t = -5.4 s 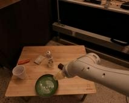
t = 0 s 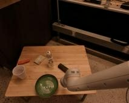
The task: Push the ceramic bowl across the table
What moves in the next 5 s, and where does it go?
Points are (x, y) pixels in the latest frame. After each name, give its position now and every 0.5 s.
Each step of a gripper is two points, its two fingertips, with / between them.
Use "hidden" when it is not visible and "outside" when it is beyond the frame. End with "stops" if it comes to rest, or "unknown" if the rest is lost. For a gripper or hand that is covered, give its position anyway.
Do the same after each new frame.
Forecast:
robot's right gripper: (62, 81)/(62, 80) (62, 81)/(63, 80) (62, 81)/(63, 80) (62, 81)/(62, 80) (62, 80)/(62, 80) (61, 79)/(62, 78) (61, 78)/(61, 77) (60, 77)/(60, 77) (58, 75)/(58, 74) (56, 76)/(59, 73) (57, 72)/(59, 70)

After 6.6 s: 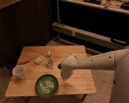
robot's right gripper: (63, 79)/(65, 78) (63, 85)/(65, 84) (61, 86)/(63, 85) (60, 86)/(62, 85) (59, 85)/(62, 84) (59, 84)/(61, 83) (58, 84)/(60, 83) (58, 83)/(60, 82) (58, 82)/(60, 81) (58, 82)/(60, 81) (57, 81)/(59, 80)

